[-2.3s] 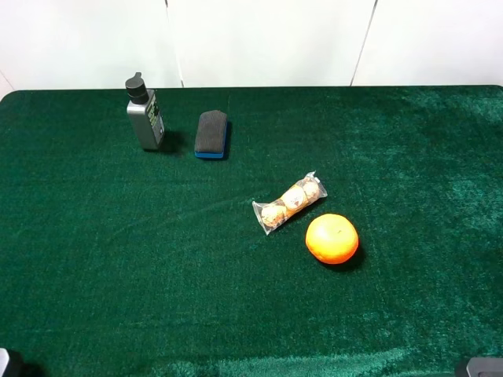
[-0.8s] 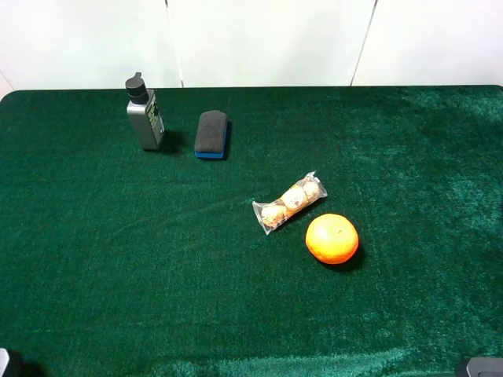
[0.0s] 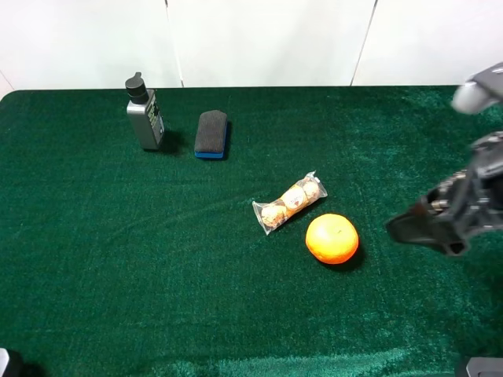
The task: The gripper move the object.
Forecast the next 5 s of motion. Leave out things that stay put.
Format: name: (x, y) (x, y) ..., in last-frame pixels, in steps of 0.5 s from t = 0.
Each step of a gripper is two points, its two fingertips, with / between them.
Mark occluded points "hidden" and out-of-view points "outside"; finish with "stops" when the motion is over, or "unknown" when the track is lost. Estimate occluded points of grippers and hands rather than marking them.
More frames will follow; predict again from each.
orange fruit: (332, 239) (332, 239) (332, 239) (332, 239) (332, 239) (332, 239) (333, 239) (335, 240) (336, 237) (329, 200) (319, 153)
black robot gripper: (389, 232)/(390, 225) (349, 241)/(353, 233) (333, 246)/(340, 236) (321, 250)/(340, 233) (308, 253)/(346, 228) (303, 256)/(350, 228) (306, 254)/(349, 230) (307, 254)/(349, 230) (307, 251)/(351, 227) (298, 214)/(346, 193) (288, 168)/(338, 149)

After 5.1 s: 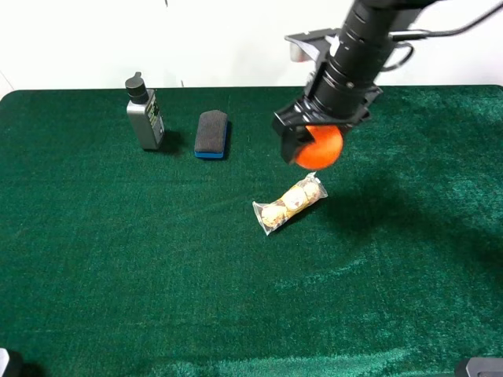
orange fruit: (317, 145) (281, 117) (265, 117) (258, 119) (257, 124) stops
black robot gripper: (286, 160)/(337, 142) (256, 131)/(301, 116) (242, 128)/(284, 114) (236, 130)/(276, 116) (237, 135)/(276, 120) (238, 134)/(278, 118) (238, 127)/(281, 111) (238, 120)/(284, 104) (255, 112)/(303, 95) (267, 107)/(320, 86) (300, 103)/(358, 83)

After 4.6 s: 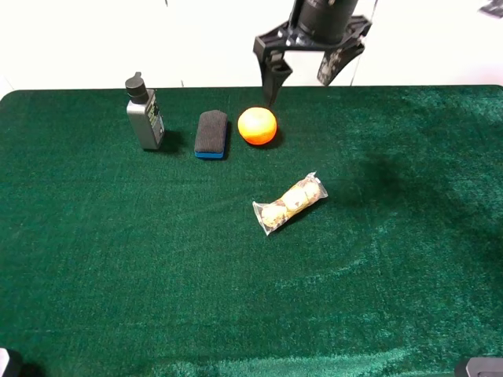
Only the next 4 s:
black robot gripper: (269, 106)/(323, 84) (309, 104)/(368, 84) (364, 129)/(431, 99) (440, 132)/(500, 103) outside outside outside outside outside

